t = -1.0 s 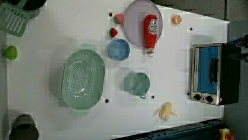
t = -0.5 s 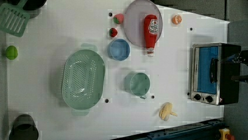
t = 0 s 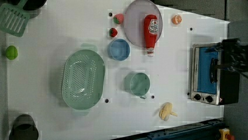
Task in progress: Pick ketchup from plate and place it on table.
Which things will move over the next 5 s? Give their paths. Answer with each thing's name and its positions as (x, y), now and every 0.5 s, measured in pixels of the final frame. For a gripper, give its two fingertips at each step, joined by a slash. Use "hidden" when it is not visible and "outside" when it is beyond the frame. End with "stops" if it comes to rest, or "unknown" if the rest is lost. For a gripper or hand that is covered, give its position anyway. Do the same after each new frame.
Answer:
red ketchup bottle: (151, 34) (151, 34) (151, 34) (151, 33) (150, 32) (150, 31) (168, 35) (189, 42) (185, 58) (179, 72) (166, 78)
black robot gripper: (205, 51)/(214, 67) (174, 51)/(187, 59) (161, 43)/(174, 48) (153, 38)/(166, 41) (149, 34)/(161, 36) (144, 30)/(156, 32) (160, 33)/(173, 34) (180, 39)/(194, 40) (177, 54)/(191, 58) (173, 67)/(186, 73) (164, 70)/(175, 78)

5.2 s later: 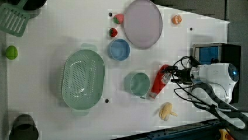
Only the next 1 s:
black robot gripper: (161, 71)/(171, 80) (175, 64)/(186, 74) (217, 48)/(226, 64)

